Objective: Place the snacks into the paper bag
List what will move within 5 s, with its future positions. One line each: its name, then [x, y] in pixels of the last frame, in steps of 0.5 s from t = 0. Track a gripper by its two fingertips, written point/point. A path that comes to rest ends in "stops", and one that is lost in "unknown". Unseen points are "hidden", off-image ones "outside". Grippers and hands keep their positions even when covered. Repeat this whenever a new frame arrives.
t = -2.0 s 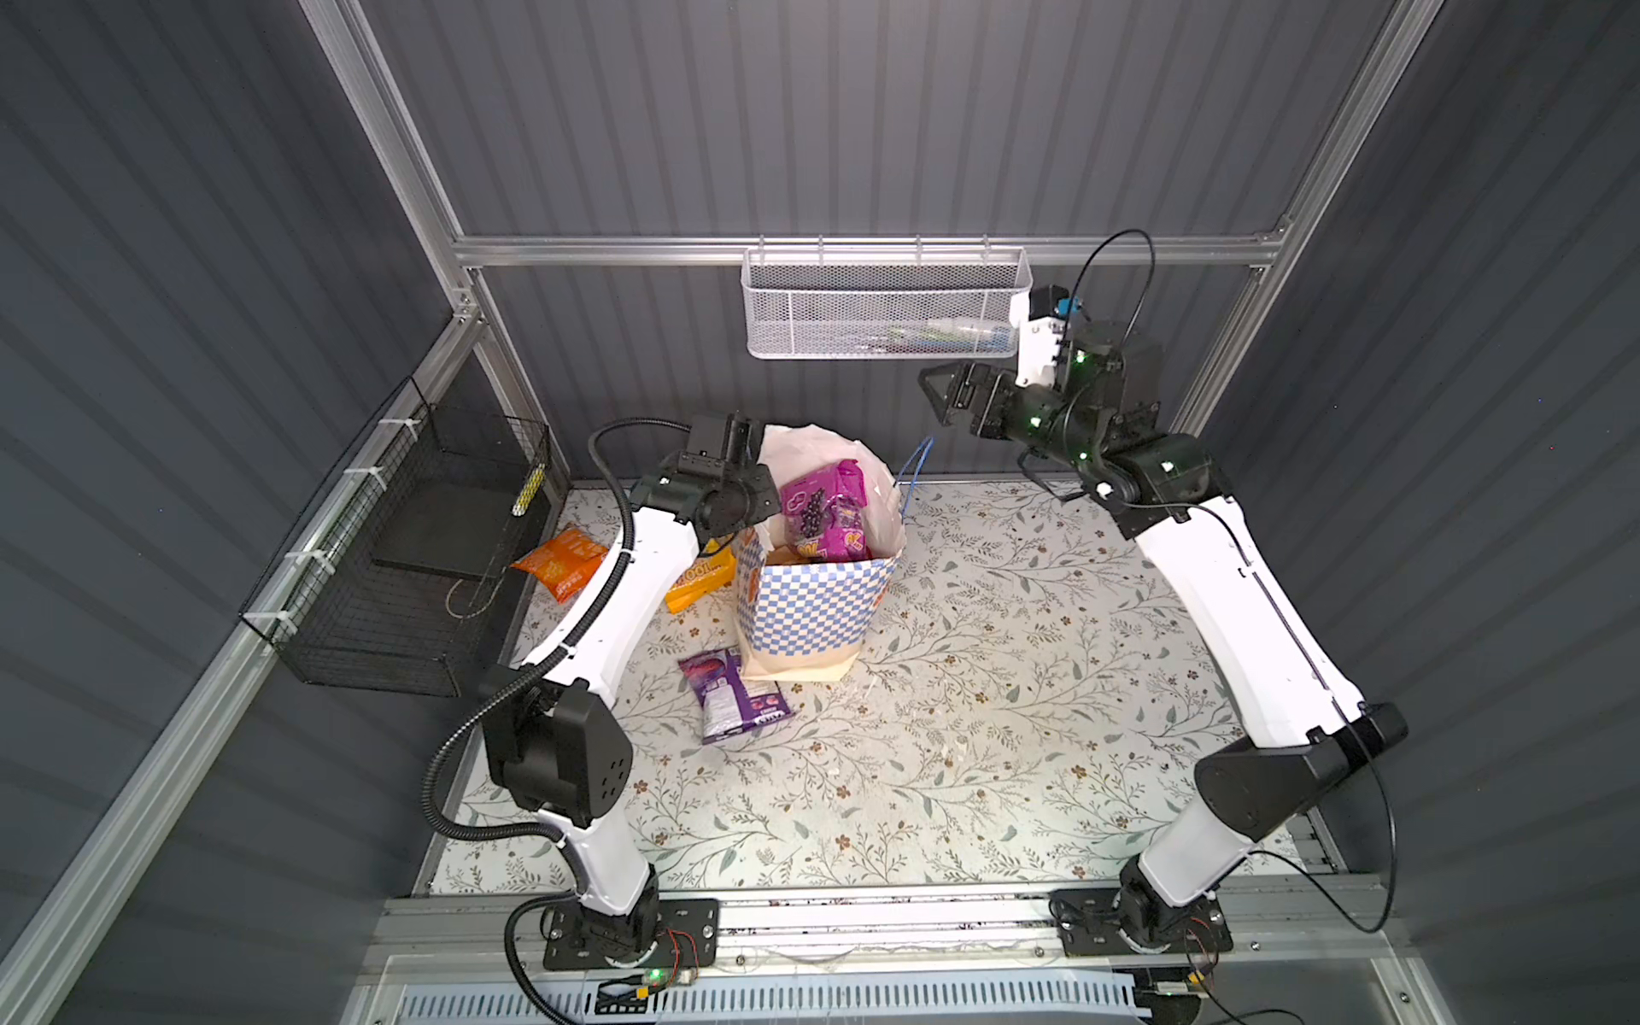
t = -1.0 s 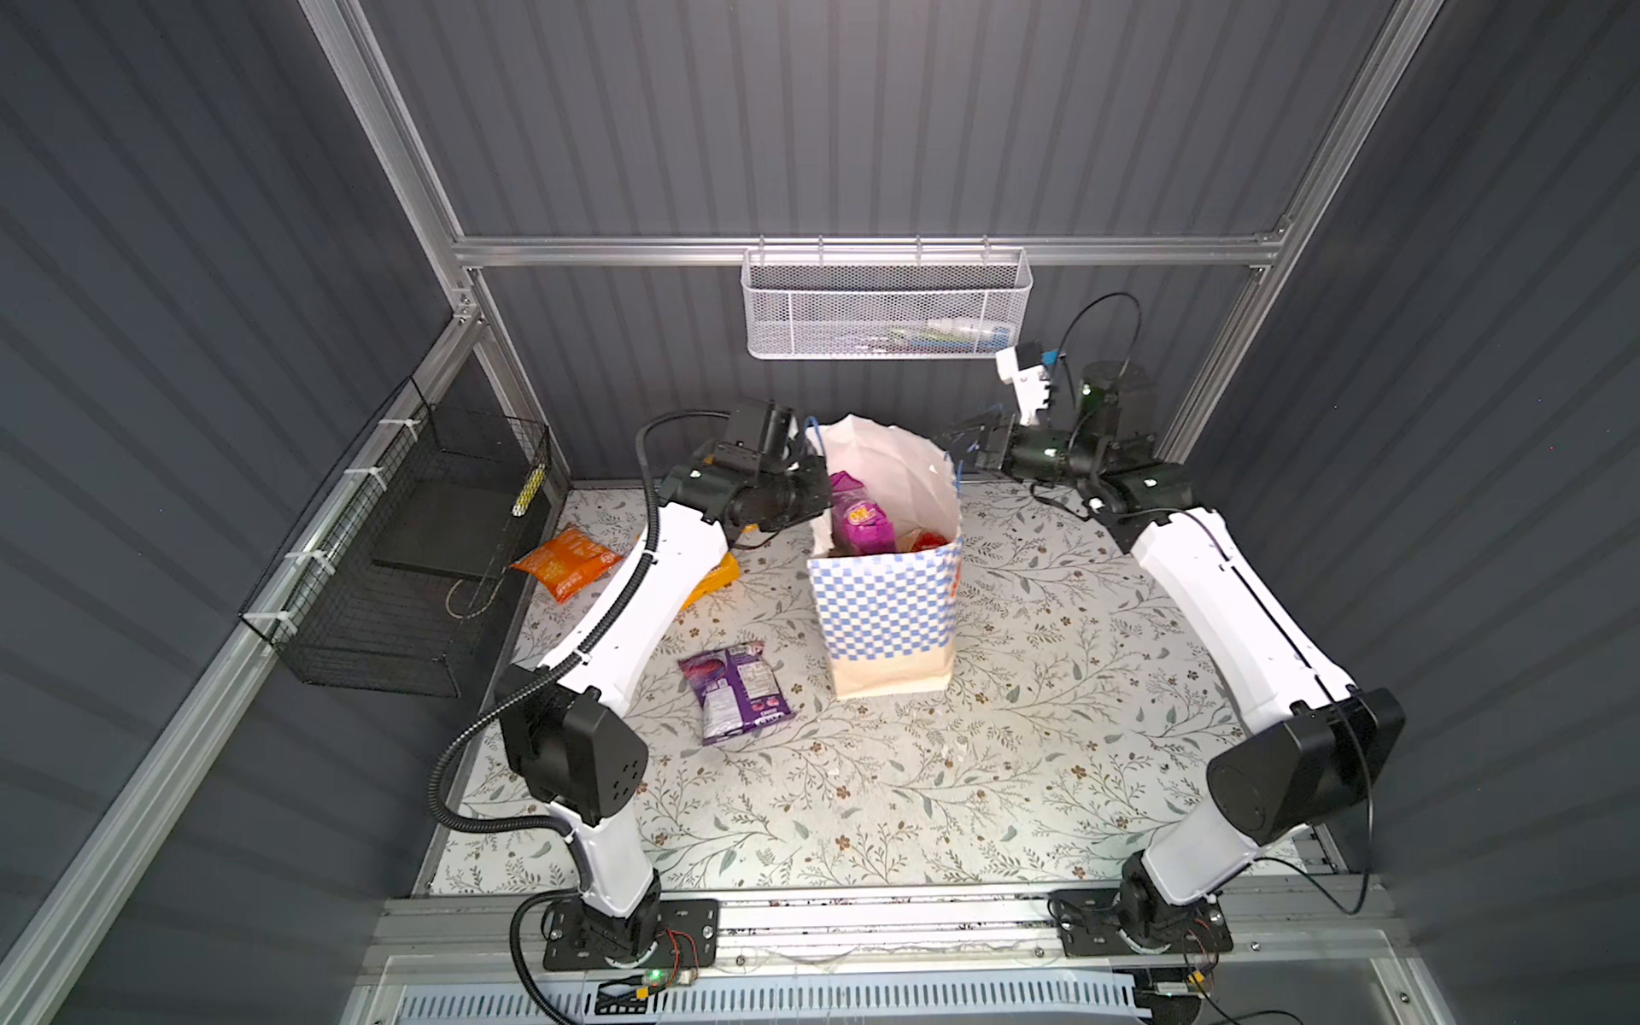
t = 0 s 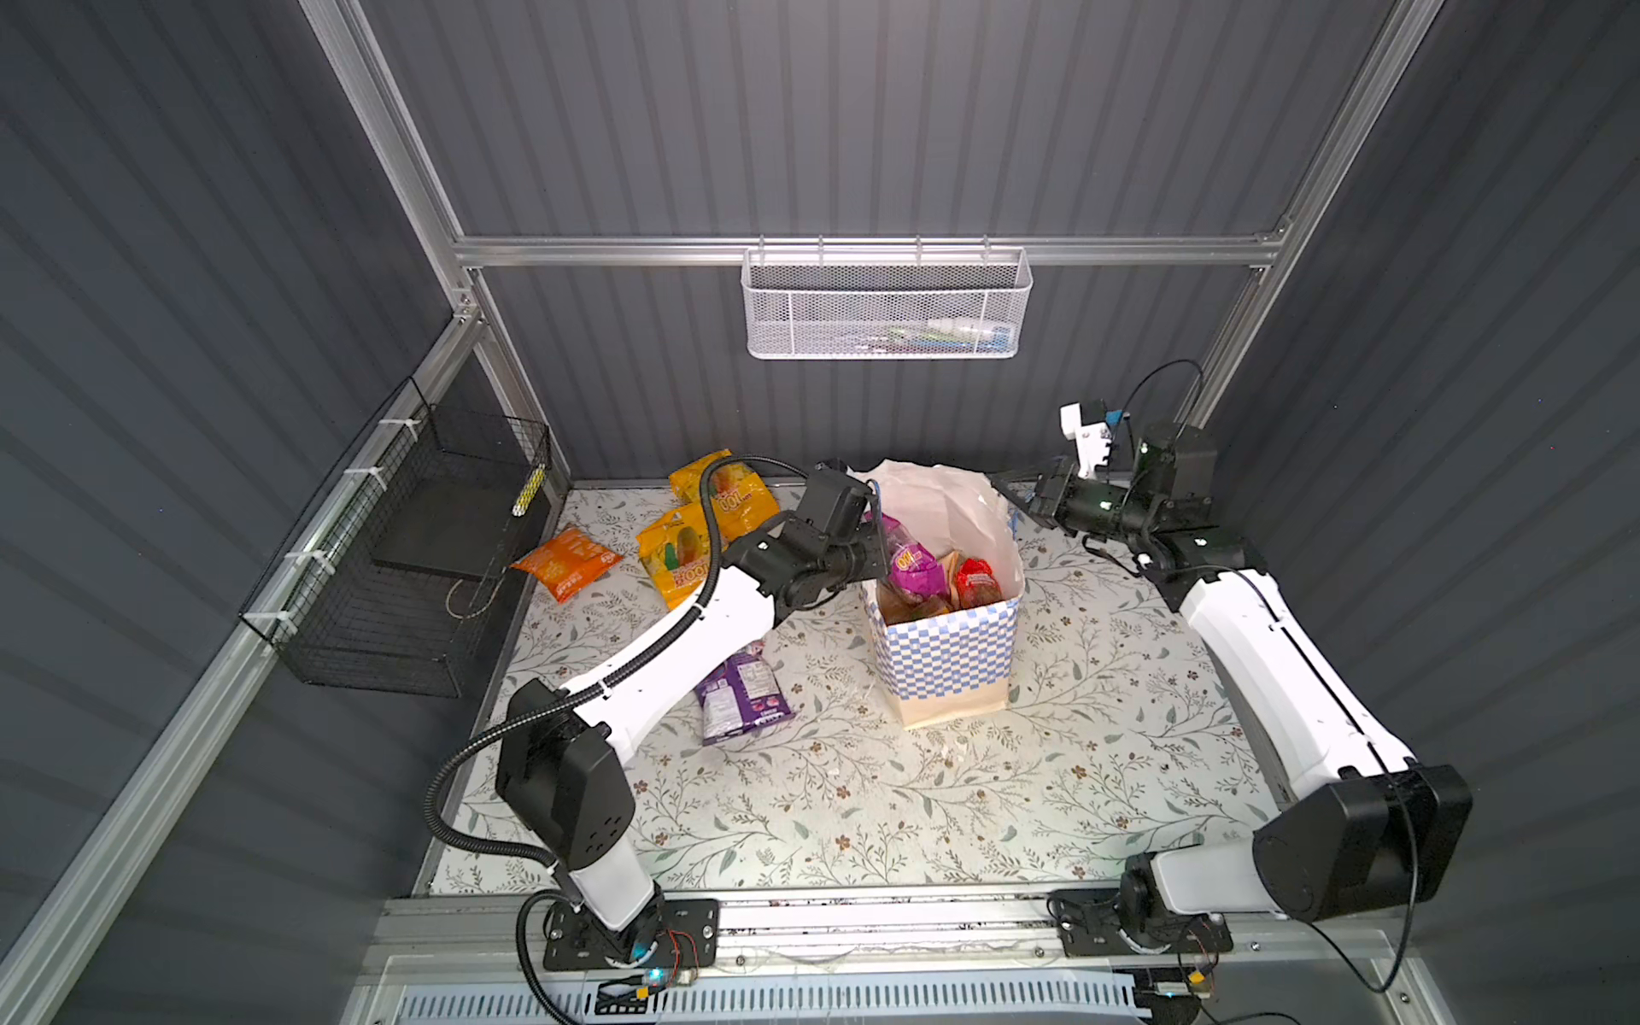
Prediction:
purple and white snack pouch: [735, 692] [735, 692] [735, 692] [735, 692] [735, 692] [745, 682] [743, 682] [756, 648] [787, 574] [871, 459] [971, 479]
left gripper: [881, 546]/[889, 551] [897, 510]/[894, 551] [787, 602]/[794, 651] [730, 666]/[748, 715] [735, 666]/[751, 713] [731, 673]/[744, 705] [728, 684]/[734, 695] [735, 659]/[741, 669] [769, 589]/[774, 600] [851, 479]/[856, 489] [961, 489]/[963, 500]
right gripper: [1020, 497]/[1025, 507] [1010, 495]/[1015, 505] [1015, 502]/[1020, 512] [992, 528]/[997, 538] [1004, 547]/[1009, 557] [1009, 551]/[1014, 561] stops

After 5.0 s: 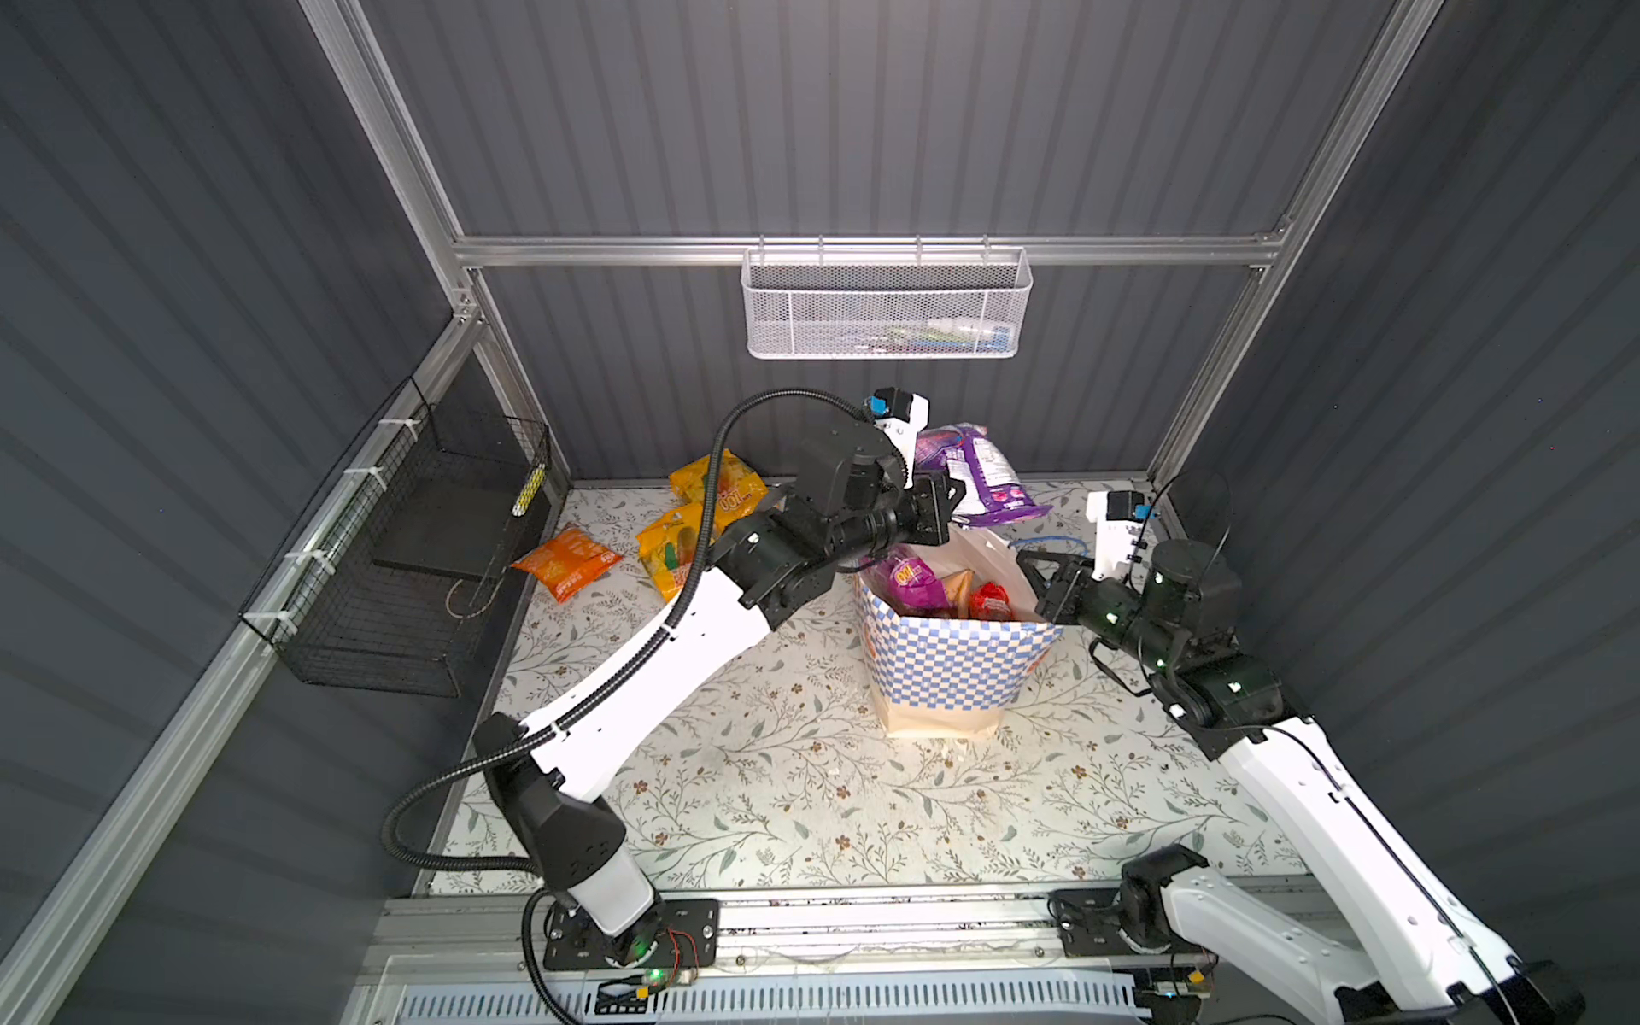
purple and white snack pouch: [971, 479] [948, 525] [969, 543] [979, 541] [962, 552] [965, 564] [975, 571] stops
left gripper: [961, 489]/[963, 500] [940, 528]/[943, 538] [958, 543]/[961, 553] [969, 541]/[971, 551] [948, 546]/[951, 556] [960, 544]/[961, 566] [951, 527]/[947, 567] [912, 504]/[903, 560] [797, 536]/[801, 596] [711, 552]/[729, 599] [668, 555]/[688, 592]

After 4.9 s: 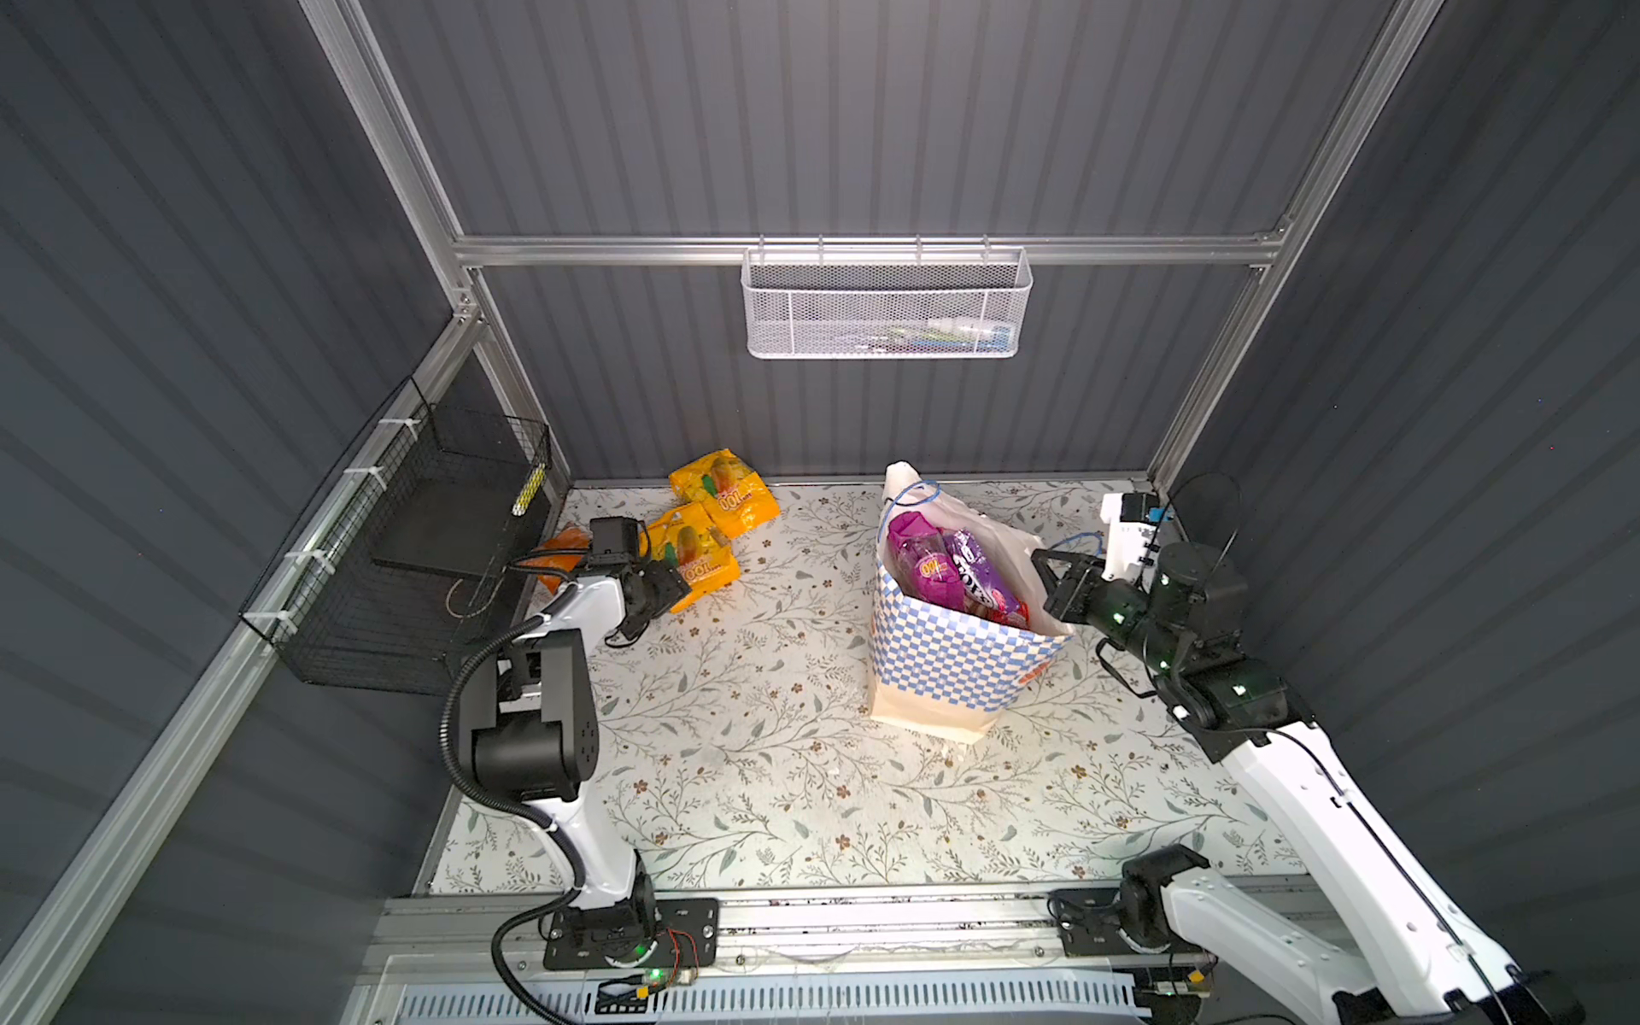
yellow snack pouch: [687, 556] [692, 556] [692, 556] [714, 586] [740, 570] [802, 502] [958, 503] [1012, 536] [999, 543] [992, 566] [985, 575]
left gripper: [666, 556]/[687, 594] [676, 551]/[694, 584] [684, 571]/[692, 582] [704, 590]/[710, 600] [728, 567]/[732, 578] [787, 500]/[790, 510] [945, 499]/[947, 509] [1002, 528]/[1002, 538] [1002, 536]/[1002, 546] [1007, 551]/[1007, 561] [1003, 566]/[1003, 576]

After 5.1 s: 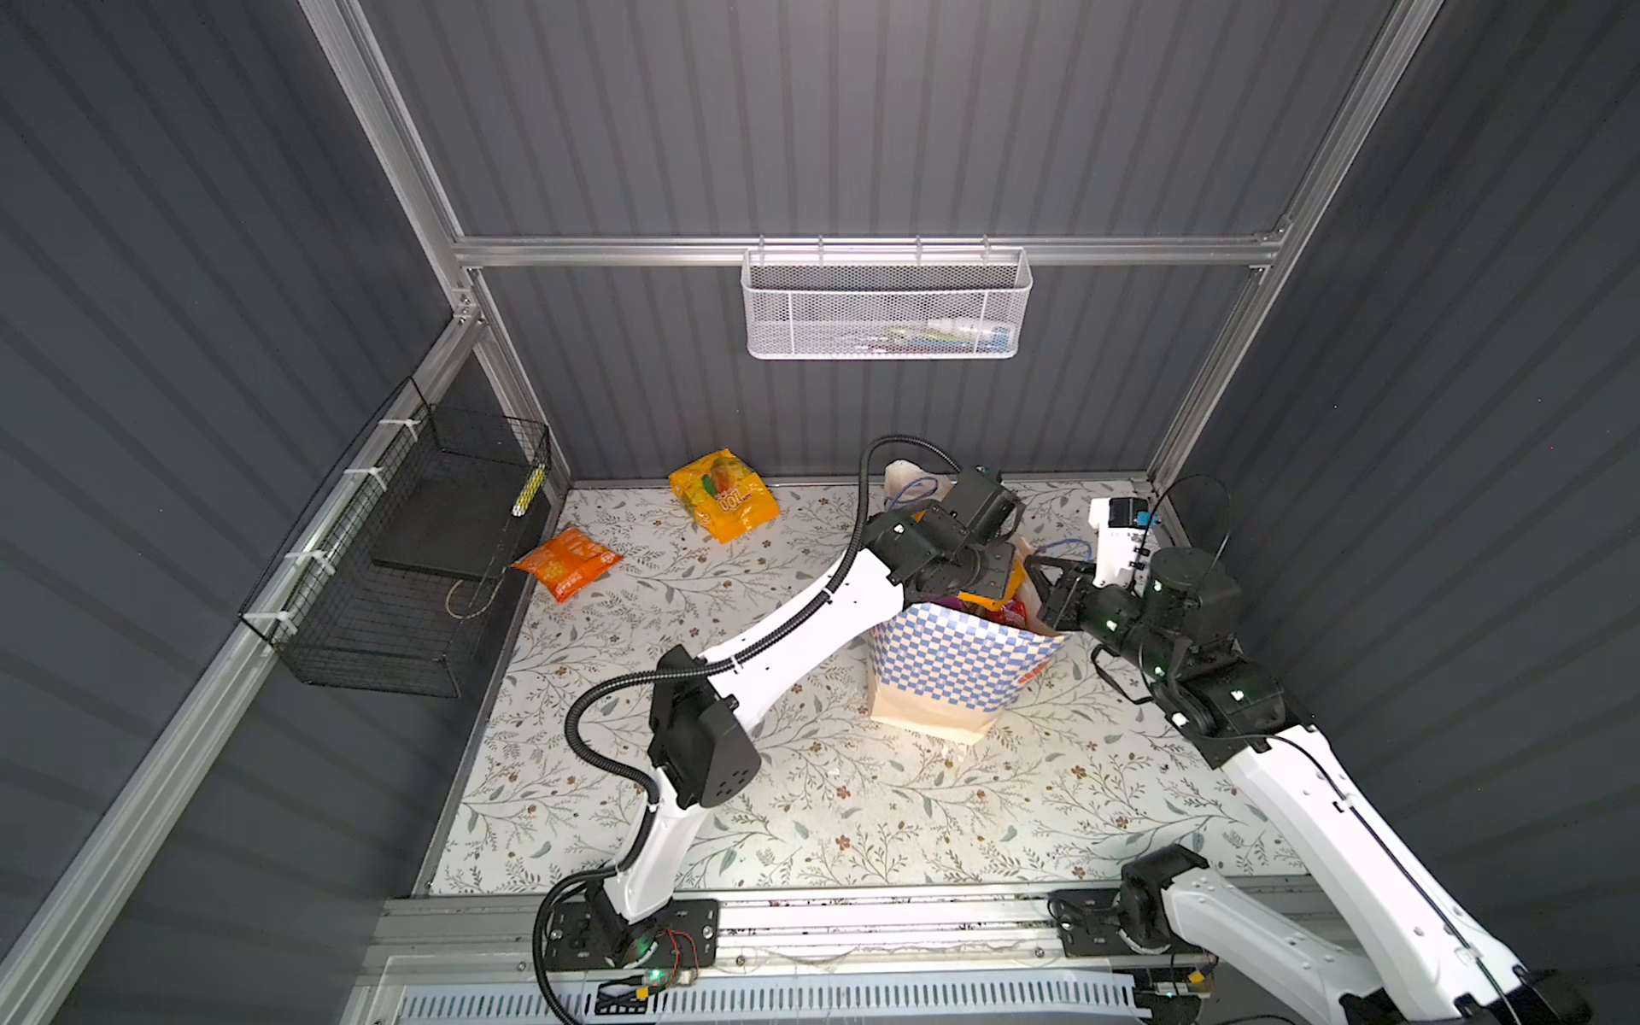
yellow snack pouch: [984, 577] [950, 570] [937, 564] stops
yellow snack pouch: [723, 495] [723, 495] [723, 495] [723, 495] [723, 495] [723, 495] [730, 497] [729, 500] [725, 521] [726, 554] [746, 556]
left gripper: [1002, 569]/[1002, 579] [975, 551]/[970, 570] [980, 502]/[966, 542] [894, 507]/[889, 566] [769, 489]/[784, 533] [730, 487]/[751, 525] [733, 495]/[747, 522] [731, 511]/[739, 521] [723, 530]/[730, 541] [724, 552]/[729, 563] [734, 555]/[739, 565]

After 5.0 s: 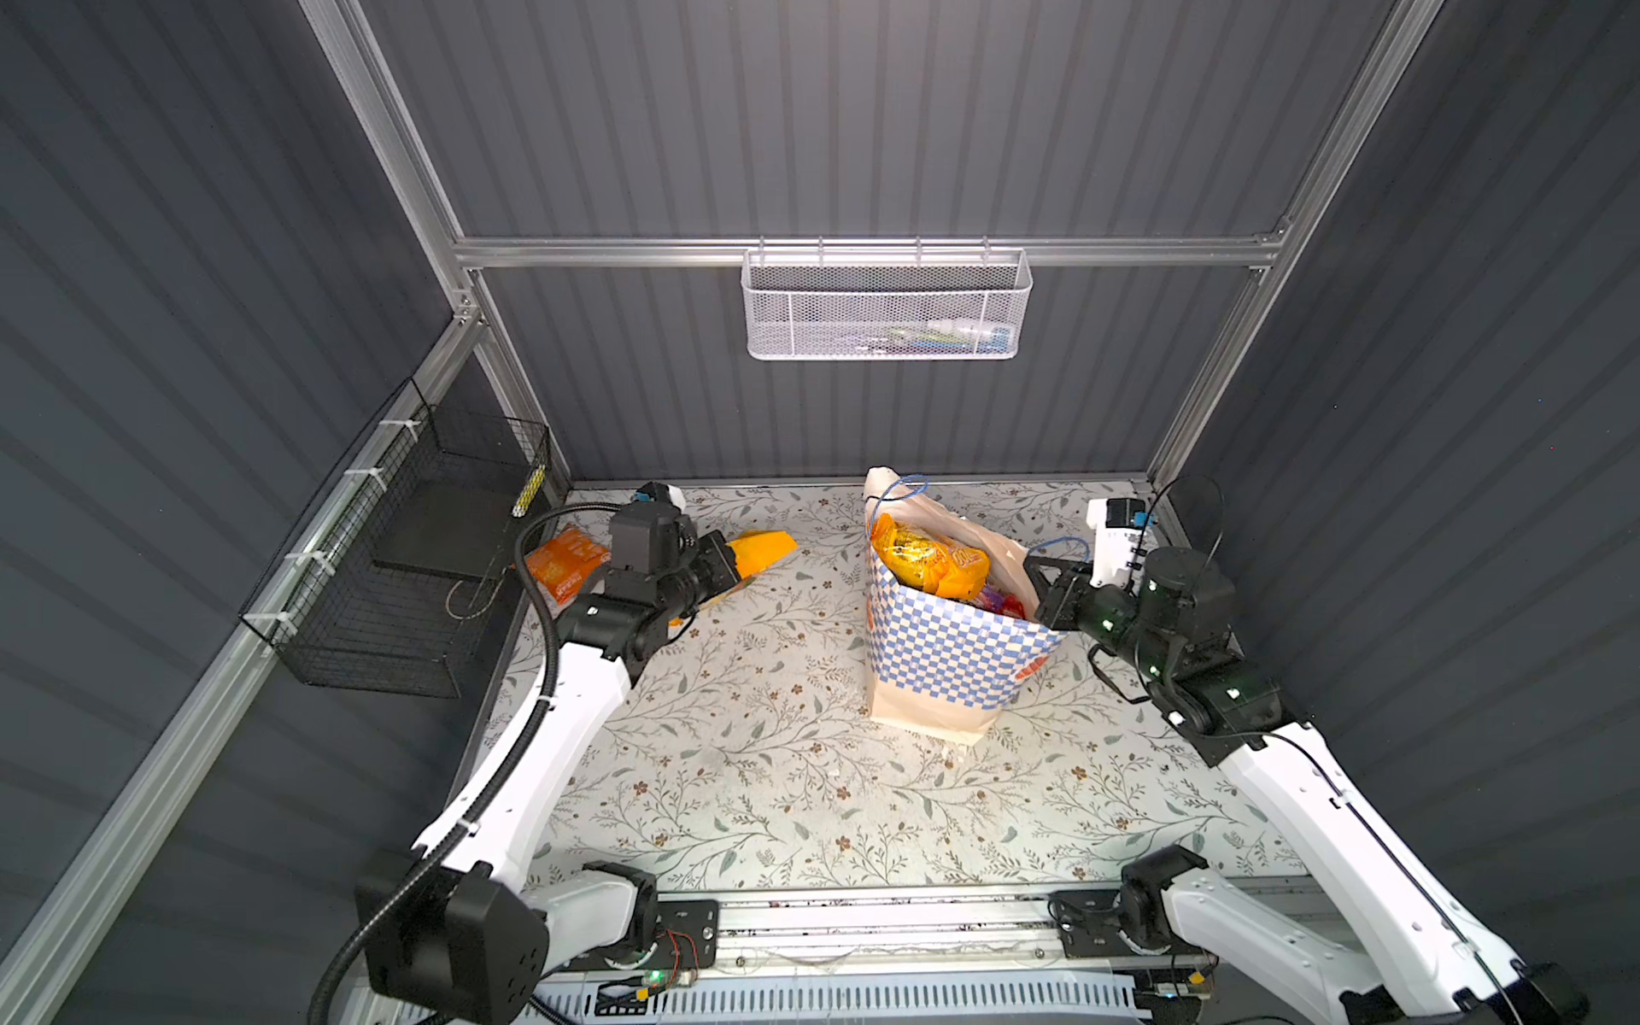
yellow snack pouch: [743, 559] [794, 515] [910, 498] [1015, 540] [1020, 555] [1012, 573] [1010, 574] [982, 573] [1013, 598] [983, 586] [977, 582]
left gripper: [730, 559]/[735, 569] [780, 504]/[783, 516] [901, 475]/[903, 486] [1006, 520]/[1006, 531] [1000, 542]/[1000, 552] [1003, 550]/[1003, 560] [1001, 544]/[1001, 554] [962, 539]/[959, 549] [1012, 574]/[1007, 585] [960, 547]/[954, 566] [932, 476]/[920, 528]
right gripper: [1025, 556]/[1030, 566] [1025, 556]/[1030, 566] [1026, 557]/[1031, 567] [1032, 563]/[1037, 573] [1045, 573]/[1050, 584] [1071, 571]/[1074, 581] [1079, 567]/[1081, 578] [1071, 563]/[1073, 574] stops

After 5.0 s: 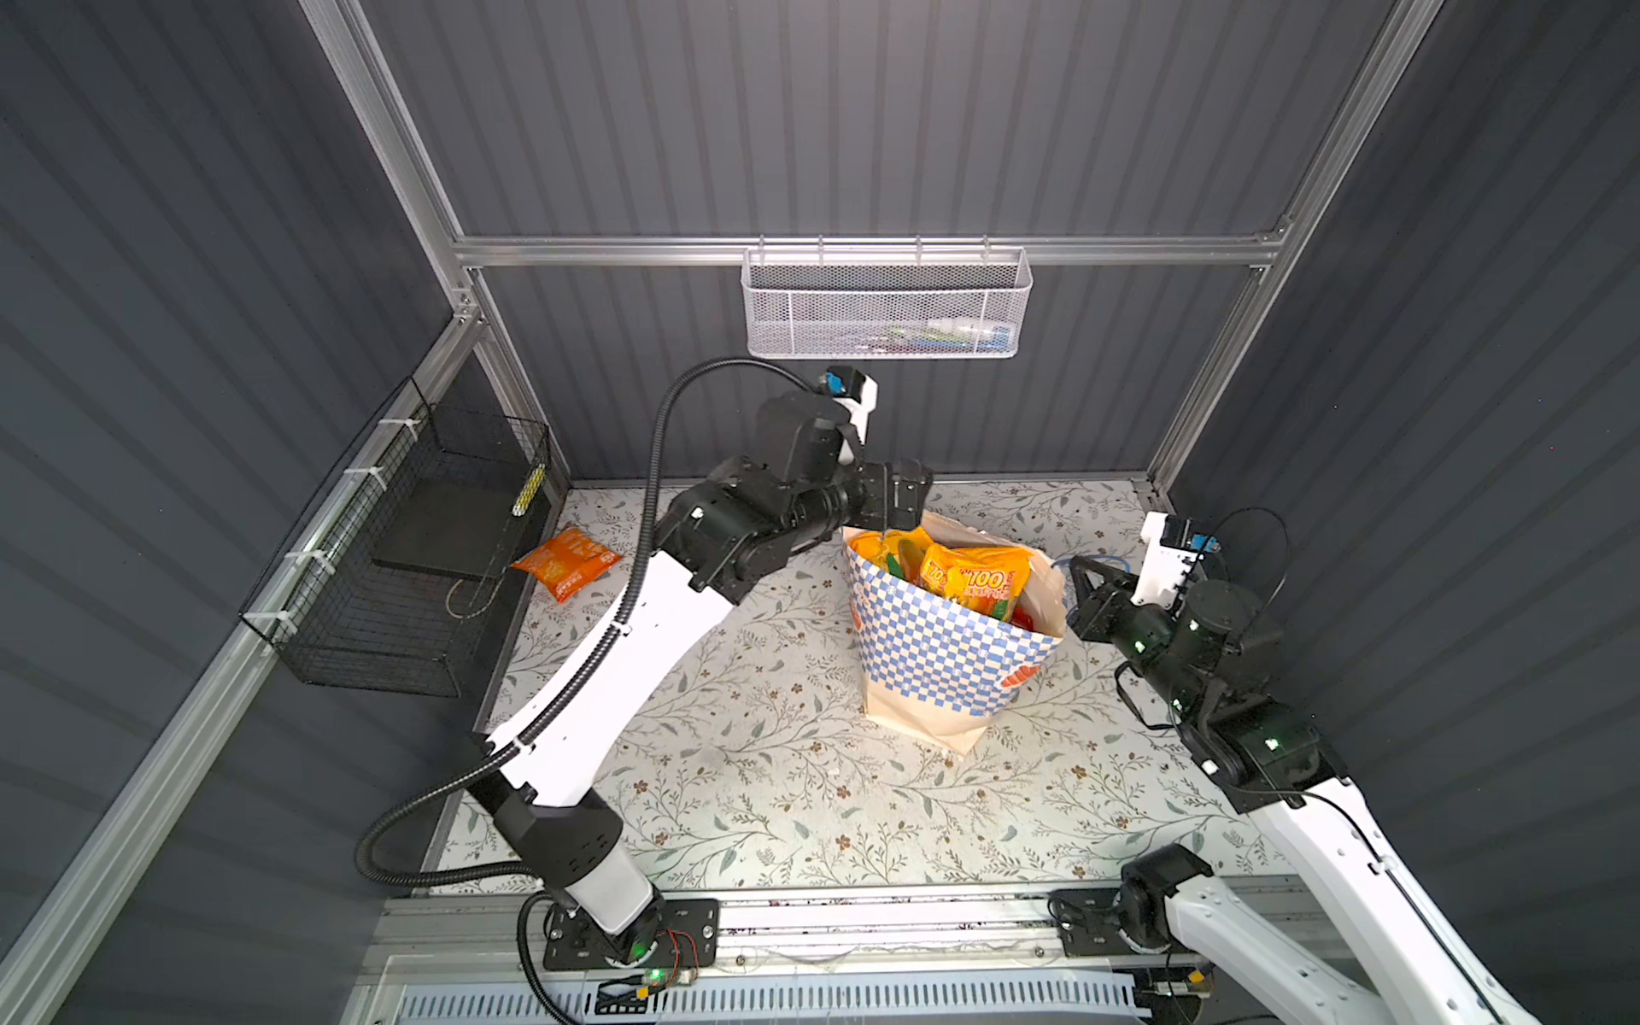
blue checkered paper bag: [948, 630] [951, 628] [947, 624] [924, 621] [901, 619] stops
yellow snack pouch: [902, 559] [906, 558] [904, 558] [882, 562] [860, 567] stops
yellow snack pouch: [976, 582] [980, 583] [980, 585] [965, 588] [949, 591] stops
orange snack packet: [566, 561] [566, 561] [566, 561] [566, 561] [566, 561] [566, 561] [566, 561] [566, 561] [566, 561] [574, 552] [599, 549]
left gripper: [930, 471]/[917, 525] [900, 485]/[895, 522] [884, 493]/[881, 513] [858, 489]/[856, 521] [833, 486]/[830, 530] [785, 498]/[785, 548] [722, 521]/[727, 574] [669, 509]/[681, 561] [625, 508]/[645, 550] [610, 515]/[629, 547] [629, 537]/[640, 556]
right gripper: [1069, 559]/[1071, 569] [1064, 557]/[1066, 567] [1048, 549]/[1051, 559] [1029, 537]/[1033, 547] [1010, 525]/[1014, 535] [1007, 520]/[1012, 530] [1016, 520]/[1021, 530] stops

